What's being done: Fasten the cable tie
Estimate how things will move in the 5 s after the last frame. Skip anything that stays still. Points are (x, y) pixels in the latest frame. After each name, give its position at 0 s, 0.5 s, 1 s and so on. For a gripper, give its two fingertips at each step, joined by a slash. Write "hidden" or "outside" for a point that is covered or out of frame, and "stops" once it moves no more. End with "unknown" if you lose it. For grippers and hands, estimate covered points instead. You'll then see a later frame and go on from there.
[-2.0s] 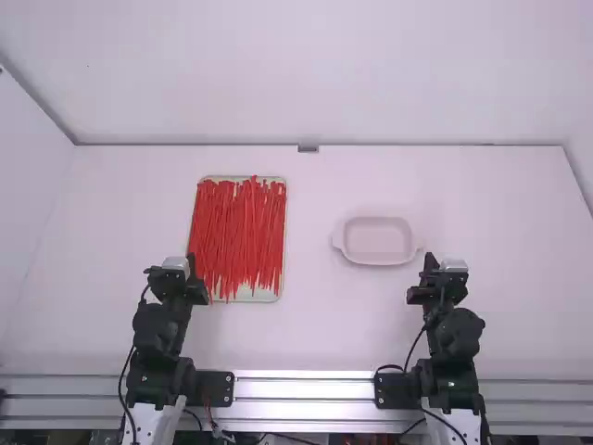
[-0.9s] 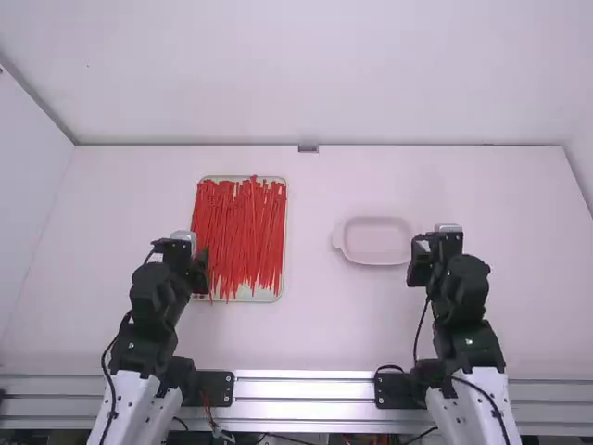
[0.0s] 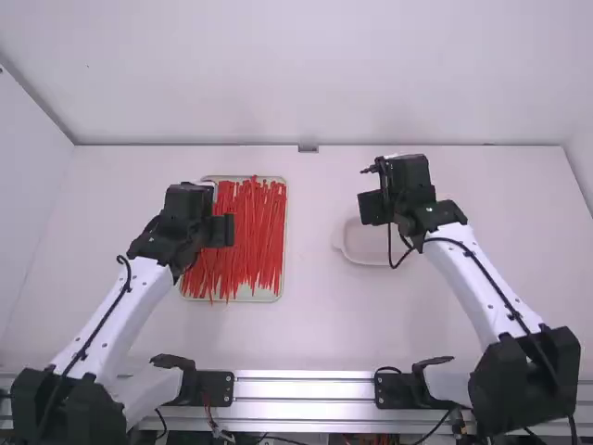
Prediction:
robot's left gripper: (199, 222)/(233, 223) (199, 204)/(237, 203) (202, 193)/(240, 194) (200, 172)/(239, 172) (211, 172)/(246, 170) (225, 181)/(244, 179) (230, 196)/(245, 195) (231, 203)/(241, 203) (233, 206)/(239, 206) stops
robot's right gripper: (362, 201)/(395, 192) (355, 210)/(393, 202) (364, 205)/(406, 202) (348, 213)/(386, 205) (347, 216)/(385, 209) stops

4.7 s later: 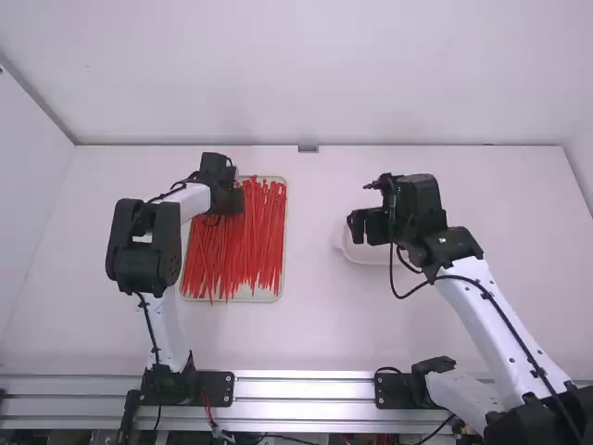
red cable tie: (227, 241) (227, 241) (226, 241) (222, 232) (218, 223) (211, 194) (207, 202) (224, 217) (257, 223) (282, 227) (281, 222)
robot's left gripper: (232, 204)/(239, 204) (231, 204)/(236, 204) (232, 204)/(236, 204) (233, 204)/(235, 204) (223, 182)/(224, 182) (198, 131)/(200, 130) (186, 161)/(188, 160) (214, 174)/(215, 174) (247, 164)/(248, 164) (273, 169)/(274, 170) (273, 166)/(274, 166)
robot's right gripper: (348, 218)/(386, 211) (348, 219)/(387, 212) (348, 219)/(387, 212) (348, 219)/(386, 212) (348, 219)/(387, 212) (348, 219)/(386, 211) (335, 215)/(370, 203) (299, 219)/(324, 191) (272, 240)/(291, 206) (269, 237)/(285, 209) (276, 222)/(277, 220)

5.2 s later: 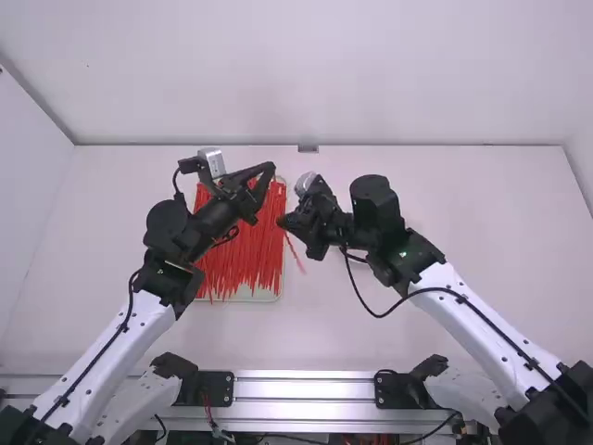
red cable tie: (281, 220) (304, 208) (327, 191) (315, 194) (302, 201) (302, 206) (305, 193) (301, 176) (301, 178) (301, 179) (348, 130)
robot's left gripper: (272, 165)/(273, 165) (258, 155)/(286, 168) (239, 142)/(267, 166) (273, 135)/(282, 176) (295, 148)/(294, 195) (305, 175)/(304, 180) (305, 166)/(305, 166) (300, 141)/(300, 141) (300, 139)/(300, 139) (292, 117)/(298, 160) (275, 134)/(292, 168)
robot's right gripper: (278, 219)/(278, 219) (298, 203)/(298, 203) (327, 181)/(327, 181) (312, 189)/(312, 189) (299, 197)/(299, 197) (299, 203)/(299, 203) (299, 219)/(299, 192) (299, 230)/(299, 205) (299, 220)/(299, 220) (299, 218)/(299, 218) (319, 175)/(319, 175)

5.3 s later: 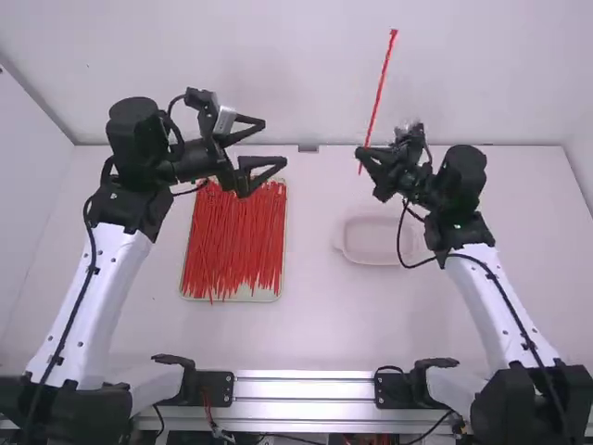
red cable tie: (376, 101) (438, 97) (471, 104) (406, 93) (333, 103) (282, 113) (271, 120) (266, 123) (265, 131) (265, 149) (272, 164)
robot's left gripper: (266, 124)/(285, 161) (258, 114)/(283, 150) (258, 114)/(283, 149) (252, 102)/(280, 132) (231, 84)/(266, 97) (226, 81)/(254, 79) (232, 82)/(245, 78) (238, 81)/(238, 81) (239, 86)/(239, 86) (252, 109)/(252, 109) (271, 133)/(271, 133)
robot's right gripper: (355, 150)/(355, 150) (409, 142)/(409, 142) (446, 151)/(446, 151) (401, 140)/(401, 140) (343, 144)/(343, 144) (317, 154)/(317, 154) (306, 160)/(306, 160) (302, 159)/(302, 159) (259, 185)/(296, 171) (285, 176)/(332, 145) (304, 175)/(330, 129)

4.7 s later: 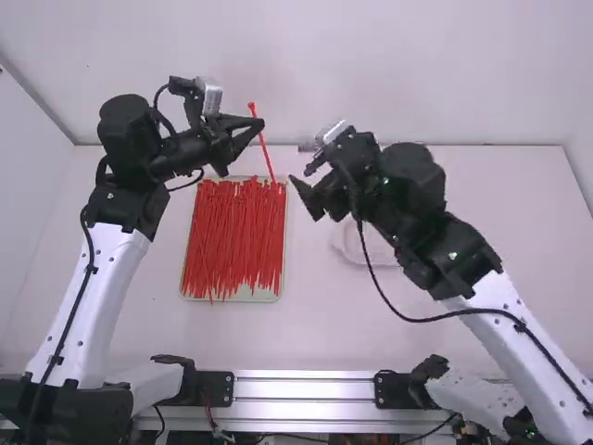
red cable tie: (267, 158) (276, 168) (282, 178) (283, 178) (281, 173) (283, 170) (286, 168) (290, 159) (287, 162) (281, 175) (281, 183)
robot's left gripper: (262, 122)/(262, 122) (274, 137)/(274, 137) (279, 148)/(279, 148) (282, 149)/(282, 149) (280, 139)/(280, 144) (280, 139)/(280, 140) (283, 136)/(283, 136) (288, 116)/(288, 116) (285, 113)/(285, 113) (273, 129)/(273, 129) (280, 140)/(280, 140)
robot's right gripper: (293, 176)/(334, 138) (303, 185)/(314, 138) (281, 204)/(278, 174) (270, 188)/(270, 188) (268, 179)/(268, 179) (268, 179)/(268, 179) (268, 181)/(268, 176) (293, 186)/(304, 145) (314, 204)/(322, 160) (306, 226)/(302, 174) (304, 230)/(292, 182)

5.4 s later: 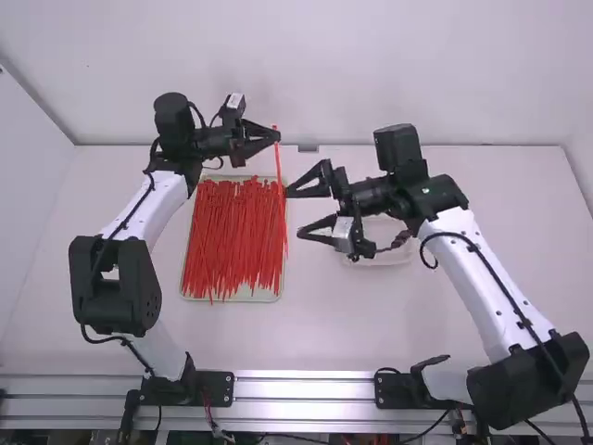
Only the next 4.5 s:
red cable tie: (281, 190) (280, 185) (281, 184) (280, 185) (280, 188) (280, 190) (281, 190) (282, 190) (282, 179) (288, 180)
robot's left gripper: (280, 135)/(280, 135) (279, 129)/(279, 129) (279, 128)/(279, 128) (279, 130)/(279, 130) (280, 133)/(280, 133) (282, 135)/(282, 135) (284, 136)/(284, 136) (284, 137)/(284, 137) (284, 138)/(284, 138) (285, 149)/(285, 149)
robot's right gripper: (297, 232)/(284, 195) (286, 237)/(272, 205) (279, 224)/(277, 220) (278, 222)/(278, 222) (278, 219)/(278, 219) (278, 218)/(277, 217) (278, 219)/(276, 215) (277, 214)/(277, 214) (275, 201)/(275, 201) (283, 191)/(283, 191)

